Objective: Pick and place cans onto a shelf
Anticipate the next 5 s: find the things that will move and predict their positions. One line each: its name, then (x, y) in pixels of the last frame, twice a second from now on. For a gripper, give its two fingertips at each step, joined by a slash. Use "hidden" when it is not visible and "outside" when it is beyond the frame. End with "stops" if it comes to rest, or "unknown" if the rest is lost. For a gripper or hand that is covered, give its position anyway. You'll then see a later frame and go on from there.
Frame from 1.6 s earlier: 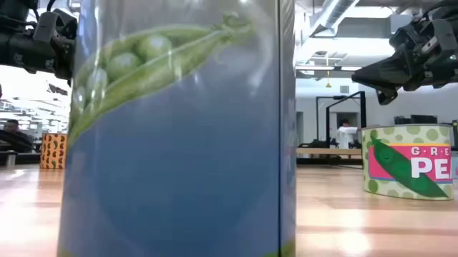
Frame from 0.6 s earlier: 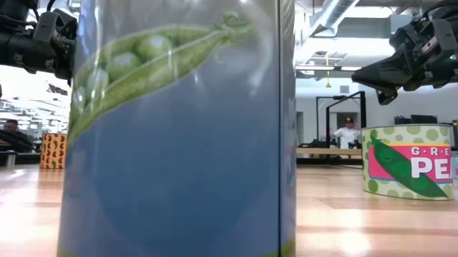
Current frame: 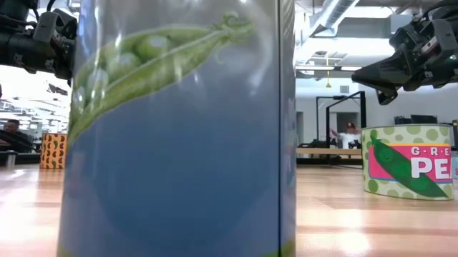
robot's left gripper: (120, 72)/(120, 72) (120, 72)/(120, 72) (120, 71)/(120, 71) (121, 71)/(121, 71) (123, 63)/(123, 63) (122, 36)/(122, 36) (130, 20)/(130, 20) outside (166, 8)/(166, 1) (187, 10)/outside (192, 24)/(193, 11)
robot's right gripper: (355, 74)/(351, 79) (355, 74)/(351, 79) (354, 71)/(351, 76) (353, 60)/(350, 66) (352, 42)/(349, 49) (355, 28)/(351, 36) (354, 17)/(351, 25) stops

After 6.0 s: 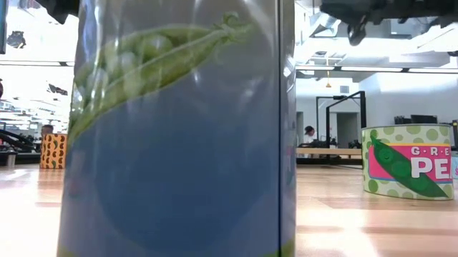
robot's left gripper: (186, 52)/(187, 42) (162, 43)/(161, 31) (152, 60)/(152, 51) (151, 58)/(150, 48) (152, 61)/(149, 49) (131, 55)/(129, 43) (131, 72)/(130, 61) (133, 79)/(132, 68) stops
robot's right gripper: outside/(320, 7) (299, 21)/(298, 28) (286, 28)/(286, 35) (290, 57)/(290, 64) (289, 57)/(289, 64) (289, 57)/(289, 64) (289, 86)/(290, 92) (255, 84)/(258, 91) (215, 83)/(218, 89) (203, 99)/(207, 104) (217, 106)/(221, 111)

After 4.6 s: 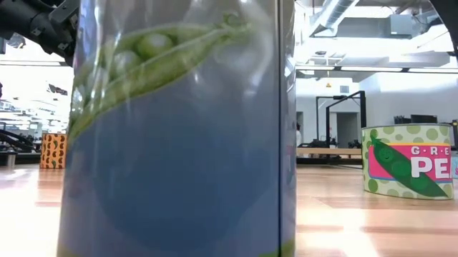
robot's right gripper: (207, 101)/(210, 106) (216, 106)/(219, 110) (206, 94)/(209, 98) (206, 93)/(209, 99) (205, 92)/(211, 101) (206, 112)/(212, 119) (211, 111)/(211, 112) (217, 52)/(217, 52) (237, 75)/(237, 75) (230, 88)/(230, 88) (227, 101)/(227, 101)

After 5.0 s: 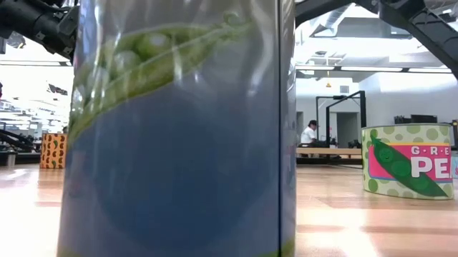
robot's right gripper: (227, 101)/(227, 101) (229, 104)/(229, 104) (226, 103)/(226, 103) (225, 108)/(227, 109) (220, 98)/(224, 100) (236, 87)/(240, 89) (223, 109)/(227, 110) (227, 111)/(231, 112) (225, 111)/(228, 112) (197, 116)/(201, 118) (204, 115)/(208, 117)

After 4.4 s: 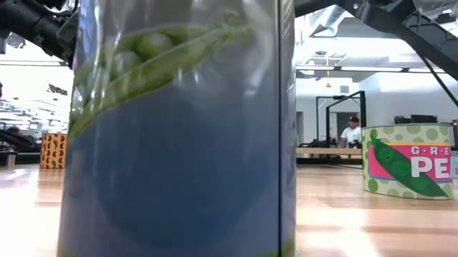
robot's left gripper: (133, 84)/(132, 79) (132, 85)/(132, 80) (131, 87)/(130, 82) (131, 87)/(130, 82) (132, 86)/(132, 81) (132, 86)/(132, 81) (133, 84)/(135, 75) (135, 74)/(136, 61) (113, 8)/outside outside outside
robot's right gripper: (199, 108)/(202, 112) (201, 114)/(205, 116) (209, 116)/(213, 117) (209, 106)/(213, 108) (243, 28)/(245, 34) outside/(269, 10) outside outside outside outside outside

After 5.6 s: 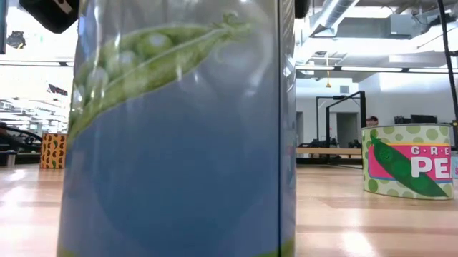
tall blue can with pea pod label: (180, 126) (178, 125) (152, 120) (201, 87) (230, 84) (229, 101) (220, 111) (215, 118) stops
robot's left gripper: outside outside outside outside outside (136, 24)/(133, 14) (157, 31)/(156, 21) (157, 27)/(156, 16) (161, 17)/(160, 4) (161, 16)/(159, 3) (160, 14)/(159, 1)
robot's right gripper: outside/(235, 32) (214, 7)/(229, 54) (217, 37)/(225, 57) (229, 57)/(229, 58) (240, 63)/(240, 63) (234, 83)/(234, 83) (225, 89)/(225, 89) (222, 96)/(222, 96) stops

